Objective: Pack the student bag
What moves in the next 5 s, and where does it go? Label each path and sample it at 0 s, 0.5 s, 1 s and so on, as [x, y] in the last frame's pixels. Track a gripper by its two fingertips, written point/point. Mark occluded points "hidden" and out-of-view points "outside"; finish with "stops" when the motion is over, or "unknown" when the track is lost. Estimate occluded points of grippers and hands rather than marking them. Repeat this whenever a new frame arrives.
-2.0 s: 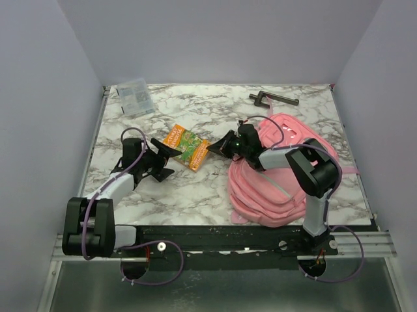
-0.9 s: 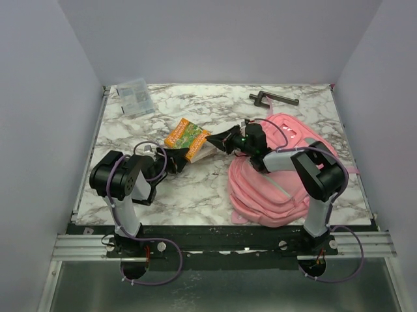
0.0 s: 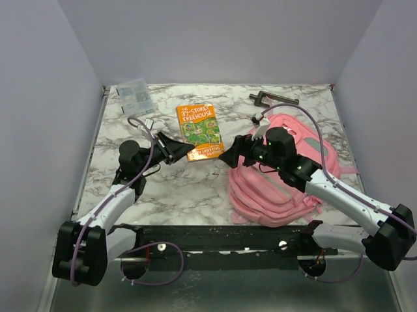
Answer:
orange and green book: [200, 132] [188, 127] [188, 127] [192, 129] [243, 94] [232, 134] [222, 175] [218, 178] [184, 161] [161, 151] [165, 154]
robot's left gripper: [193, 147]/[194, 145] [183, 146]/[183, 145] [184, 146]/[183, 145] [189, 147]/[188, 146] [191, 158]/[192, 154] [177, 143]/[190, 148] [193, 165]/[196, 172] [199, 178]/[199, 179] [184, 167]/[187, 167] [155, 160]/[159, 159] [160, 161]/[164, 161]
robot's right gripper: [220, 157]/[235, 152] [211, 171]/[215, 175] [201, 147]/[198, 155] [201, 145]/[201, 147] [245, 111]/[246, 113] [243, 167]/[243, 167] [245, 182]/[244, 181] [241, 184]/[240, 183] [233, 174]/[240, 173] [228, 188]/[238, 184] [239, 198]/[249, 192]

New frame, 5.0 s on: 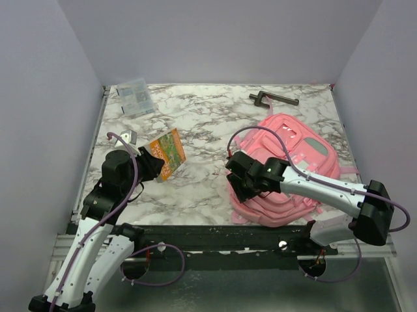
orange and green book: [166, 154] [169, 156] [180, 159] [210, 166] [234, 169] hidden hidden hidden hidden hidden hidden
pink backpack: [282, 170] [282, 170] [274, 170] [262, 171] [258, 172] stops
robot's left gripper: [160, 161]/[164, 161] [165, 162]/[168, 162] [171, 164]/[174, 164] [195, 165]/[197, 164] [222, 173]/[223, 171] [250, 168]/[251, 165] [249, 175]/[256, 163] [238, 176]/[246, 164] [251, 176]/[255, 169] [242, 179]/[248, 170] [224, 188]/[230, 181]
robot's right gripper: [239, 198]/[249, 192] [245, 196]/[245, 196] [241, 166]/[241, 166] [239, 148]/[239, 148] [235, 147]/[235, 147] [233, 148]/[233, 148] [236, 150]/[236, 150] [237, 152]/[237, 152] [238, 154]/[238, 154] [237, 157]/[244, 156] [255, 155]/[275, 159]

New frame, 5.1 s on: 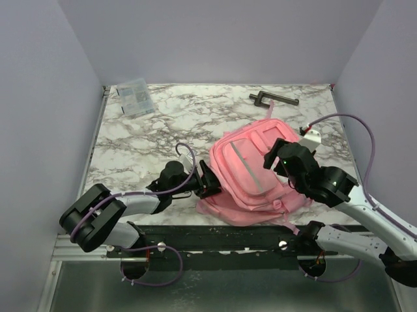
pink backpack: [255, 173] [257, 173] [247, 162] [237, 157] [237, 156] [236, 154] [234, 152] stops
robot's left gripper: [222, 190]/[228, 182] [217, 195]/[224, 187] [207, 197]/[216, 190] [203, 194]/[213, 191] [215, 180]/[219, 179] [215, 163]/[215, 163] [210, 148]/[210, 148] [210, 142]/[210, 142] [211, 142]/[211, 142] [211, 142]/[211, 142] [211, 145]/[211, 145]
robot's right gripper: [267, 155]/[286, 161] [293, 164]/[304, 176] [266, 134]/[278, 141] [274, 151]/[288, 160] [277, 172]/[287, 181] [272, 168]/[281, 176] [259, 172]/[267, 175] [256, 179]/[261, 180] [255, 181]/[261, 186] [257, 183]/[258, 184] [242, 191]/[242, 191]

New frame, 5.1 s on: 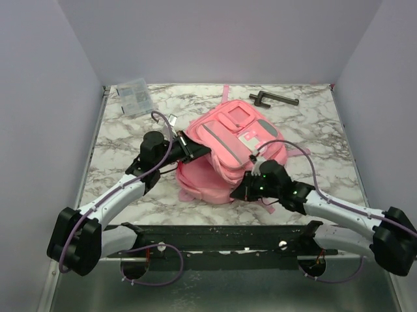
robot's left gripper: [211, 149]/[211, 149] [201, 165]/[206, 163] [188, 184]/[197, 181] [202, 207]/[211, 208] [219, 199]/[230, 202] [219, 197]/[227, 199] [221, 191]/[223, 191] [225, 190]/[225, 190] [217, 188]/[225, 189] [218, 182]/[227, 183] [223, 180]/[224, 180]
robot's right gripper: [231, 196]/[231, 196] [216, 200]/[221, 200] [229, 184]/[244, 191] [236, 183]/[244, 190] [231, 180]/[236, 186] [231, 180]/[235, 185] [230, 181]/[235, 187] [226, 178]/[230, 185] [231, 175]/[231, 175] [234, 174]/[234, 174] [237, 173]/[237, 173]

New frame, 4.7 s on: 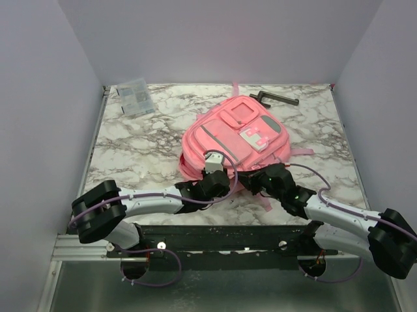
pink backpack: [235, 144] [232, 146] [230, 147] [235, 150] [233, 147] [232, 146] [232, 146] [234, 146] [236, 144] [242, 147] [243, 148]
robot's left gripper: [220, 181]/[227, 182] [223, 179]/[224, 179] [192, 182]/[192, 182] [214, 192]/[215, 192] [233, 193]/[234, 193] [241, 194]/[241, 194] [243, 195]/[244, 195] [231, 189]/[231, 189] [223, 186]/[223, 186] [250, 191]/[251, 192] [252, 194]/[252, 194]
robot's right gripper: [235, 174]/[235, 174] [241, 172]/[241, 172] [250, 166]/[250, 166] [249, 165]/[261, 176] [256, 146]/[271, 153] [249, 175]/[261, 184] [249, 174]/[256, 182] [261, 172]/[261, 172] [275, 162]/[281, 167] [272, 169]/[280, 175] [279, 174]/[279, 174]

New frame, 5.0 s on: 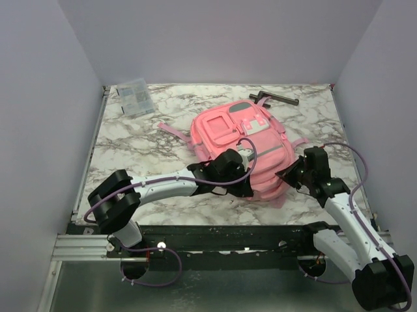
pink backpack: [243, 148] [247, 146] [247, 145] [247, 145] [247, 144] [248, 143] [248, 143] [248, 142] [248, 141] [253, 144] [257, 146]
robot's left gripper: [252, 195]/[253, 195] [211, 175]/[211, 175] [219, 183]/[223, 184] [223, 184]/[232, 187] [225, 185]/[234, 189] [233, 186]/[244, 190] [242, 182]/[250, 185] [243, 179]/[249, 181] [225, 176]/[225, 176] [219, 177]/[224, 177] [207, 163]/[220, 167]
robot's right gripper: [278, 174]/[278, 174] [290, 165]/[290, 165] [292, 154]/[299, 161] [272, 178]/[278, 188] [270, 177]/[272, 183] [275, 171]/[275, 171] [275, 170]/[275, 170] [275, 170]/[275, 170] [277, 167]/[277, 167] [286, 166]/[286, 166] [310, 144]/[323, 155]

